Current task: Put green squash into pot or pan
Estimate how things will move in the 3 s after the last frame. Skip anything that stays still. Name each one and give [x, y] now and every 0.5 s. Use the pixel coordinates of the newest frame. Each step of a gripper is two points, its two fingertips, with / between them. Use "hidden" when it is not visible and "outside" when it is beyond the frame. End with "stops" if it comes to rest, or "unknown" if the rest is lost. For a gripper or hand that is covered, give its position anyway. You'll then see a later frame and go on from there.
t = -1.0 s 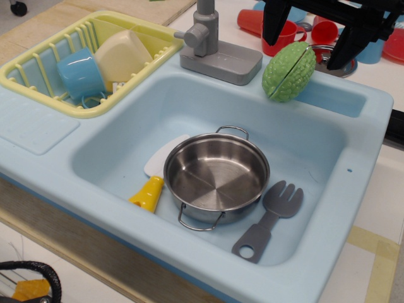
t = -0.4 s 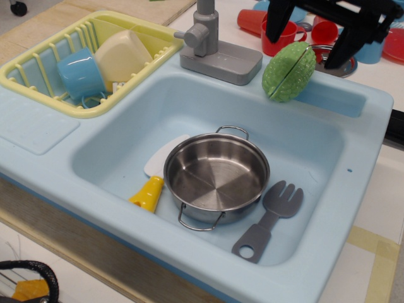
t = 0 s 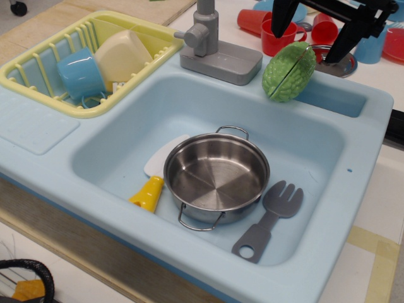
green bumpy squash: [289, 71] [289, 73] [289, 75] [284, 82] [256, 112] [229, 141] [213, 159]
black robot gripper: [277, 37]/[331, 62] [274, 48]/[326, 71] [270, 60]/[320, 79] [262, 73]/[311, 88] [233, 88]/[287, 100] [204, 103]/[263, 113] [187, 112]/[248, 120]

